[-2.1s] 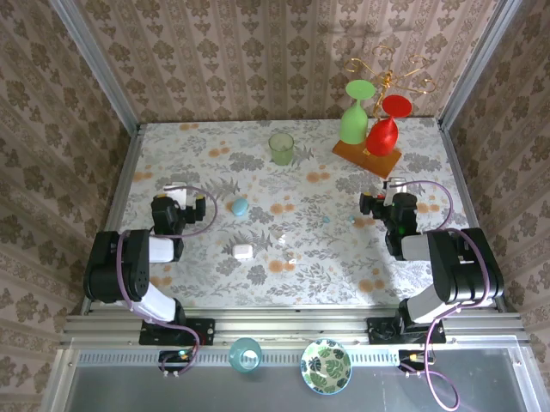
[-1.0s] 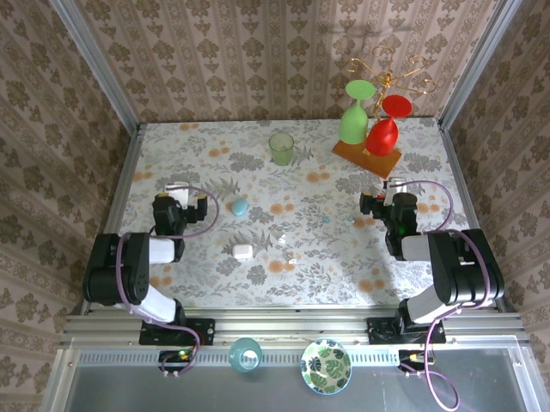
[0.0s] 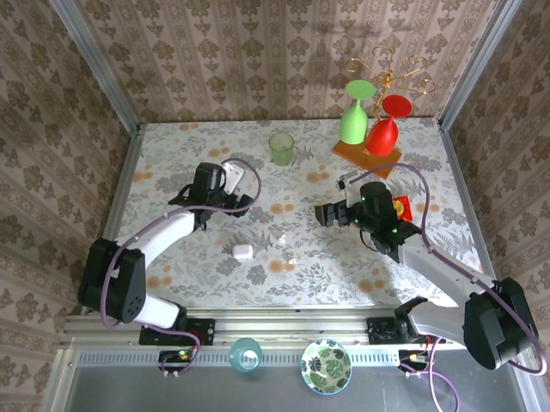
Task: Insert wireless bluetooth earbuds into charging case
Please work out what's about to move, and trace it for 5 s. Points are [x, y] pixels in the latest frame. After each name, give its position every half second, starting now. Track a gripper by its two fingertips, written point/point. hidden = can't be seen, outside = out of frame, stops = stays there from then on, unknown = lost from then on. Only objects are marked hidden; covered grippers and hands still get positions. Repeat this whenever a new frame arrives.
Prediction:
light blue earbud charging case: hidden hidden hidden hidden [253, 196] [278, 204] [281, 206] [283, 208] [285, 204] [289, 175] [290, 168]
robot's left gripper: [222, 183]/[248, 197] [228, 202]/[247, 211] [232, 209]/[244, 215] [235, 207]/[243, 211] [245, 198]/[252, 203] [274, 205]/[278, 213] [281, 210]/[284, 219] [281, 209]/[284, 218] [279, 191]/[289, 219] [266, 168]/[285, 197] [280, 164]/[291, 185]
robot's right gripper: [319, 204]/[345, 193] [313, 206]/[340, 195] [314, 207]/[340, 196] [315, 207]/[342, 196] [319, 194]/[344, 197] [302, 194]/[316, 205] [292, 208]/[299, 216] [290, 207]/[293, 211] [293, 197]/[294, 200] [297, 171]/[297, 174] [298, 168]/[297, 171]

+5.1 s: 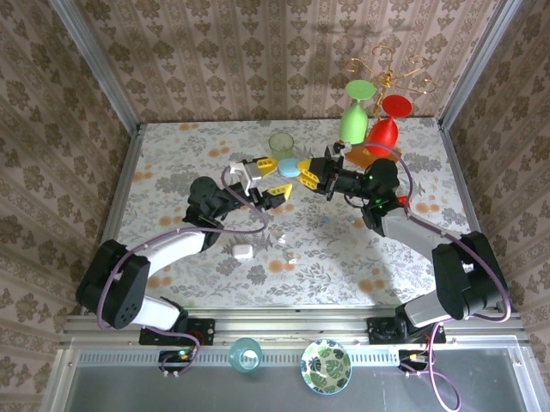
light blue earbud charging case: [290, 167] [290, 169] [290, 169] [290, 169] [289, 170] [290, 172] [290, 178] [291, 184] stops
robot's left gripper: [282, 164]/[292, 184] [284, 165]/[290, 180] [286, 165]/[293, 182] [288, 167]/[294, 183] [290, 167]/[294, 180] [291, 171]/[294, 181] [289, 178]/[292, 187] [290, 185]/[293, 193] [293, 189]/[295, 198] [292, 191]/[295, 200] [292, 193]/[294, 203]
robot's right gripper: [298, 167]/[297, 171] [298, 169]/[297, 172] [298, 169]/[297, 172] [298, 169]/[297, 172] [297, 170]/[296, 174] [299, 167]/[297, 179] [317, 177]/[331, 170] [302, 196]/[318, 179] [299, 193]/[317, 178] [300, 183]/[319, 168] [303, 179]/[324, 163]

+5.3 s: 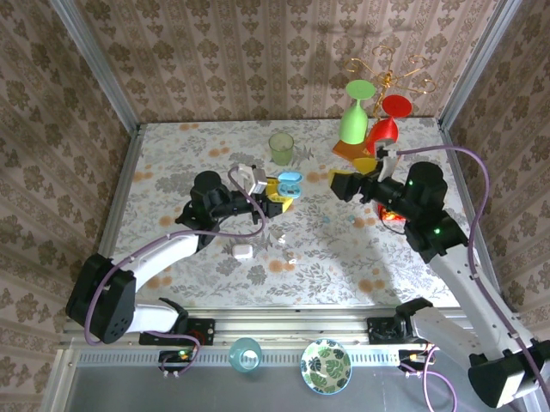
light blue earbud charging case: [290, 185] [288, 183] [287, 182] [286, 182] [283, 181] [276, 180] [268, 178] [256, 174] stops
robot's left gripper: [289, 188]/[292, 198] [287, 188]/[290, 197] [286, 186]/[290, 196] [286, 186]/[289, 195] [286, 186]/[289, 195] [281, 182]/[285, 192] [276, 181]/[280, 191] [255, 177]/[260, 186] stops
robot's right gripper: [330, 171]/[353, 161] [349, 191]/[371, 198] [351, 211]/[363, 212] [349, 211]/[357, 211] [349, 215]/[354, 215] [338, 227]/[343, 226] [338, 233]/[346, 231] [336, 226]/[345, 223] [338, 231]/[345, 229] [338, 232]/[344, 231] [334, 220]/[339, 220]

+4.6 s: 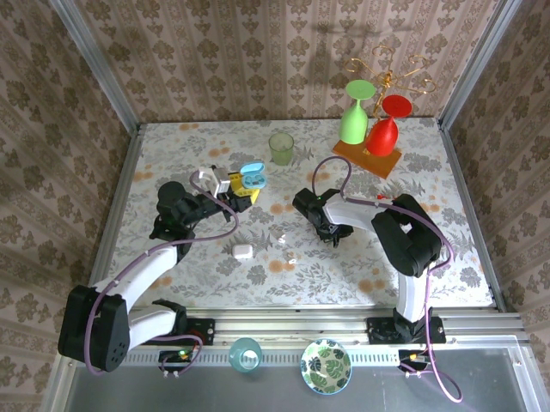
light blue earbud charging case: [253, 176] [253, 177] [258, 179] [263, 182] [268, 185] [275, 189] stops
light blue earbud: hidden hidden hidden [316, 208] [292, 195] [283, 194] [281, 194] stops
robot's left gripper: [253, 179]/[258, 188] [254, 180]/[258, 189] [256, 182]/[260, 191] [263, 186]/[267, 196] [268, 189]/[271, 199] [276, 194]/[278, 204] stops
robot's right gripper: [339, 232]/[343, 231] [332, 218]/[337, 218] [321, 214]/[324, 215] [316, 205]/[319, 206] [292, 187]/[294, 186] [284, 187]/[286, 186] [283, 188]/[284, 187] [281, 189]/[284, 187] [280, 191]/[286, 188] [295, 189]/[308, 181] [324, 197]/[340, 199]

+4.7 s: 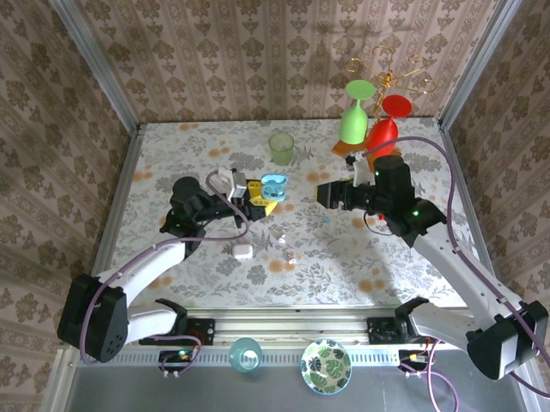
light blue earbud: [326, 220] hidden hidden [326, 220] hidden [323, 215] hidden hidden hidden hidden [324, 203]
robot's right gripper: [315, 189]/[330, 185] [321, 208]/[337, 212] [313, 218]/[326, 224] [317, 217]/[329, 221] [315, 207]/[325, 211] [323, 203]/[330, 207] [320, 208]/[325, 211] [319, 212]/[324, 215] [319, 212]/[322, 215] [317, 210]/[321, 213] [324, 201]/[327, 203]

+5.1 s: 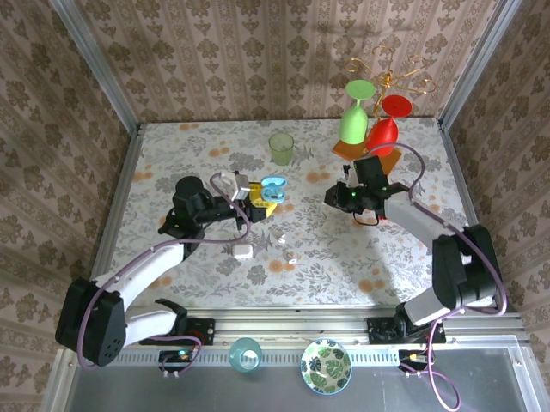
light blue earbud charging case: [273, 190] [268, 184] stops
light blue earbud: [278, 194] [274, 188] [271, 185] hidden hidden hidden hidden hidden [272, 188] hidden hidden
light blue earbud: [324, 203] [301, 191] [288, 183] hidden hidden hidden hidden hidden [262, 188] hidden hidden
robot's left gripper: [273, 193]/[276, 203] [266, 185]/[269, 194] [265, 184]/[268, 193] [264, 183]/[268, 192] [264, 182]/[268, 191] [264, 183]/[268, 192] [264, 183]/[268, 192] [264, 183]/[268, 192] [266, 187]/[269, 197] [265, 186]/[269, 195] [265, 180]/[269, 190]
robot's right gripper: [325, 199]/[329, 200] [311, 183]/[315, 182] [277, 178]/[281, 176] [264, 181]/[268, 178] [262, 180]/[266, 178] [259, 183]/[263, 181] [256, 186]/[263, 182] [261, 185]/[276, 176] [271, 164]/[288, 159] [272, 175]/[289, 170] [273, 176]/[287, 181]

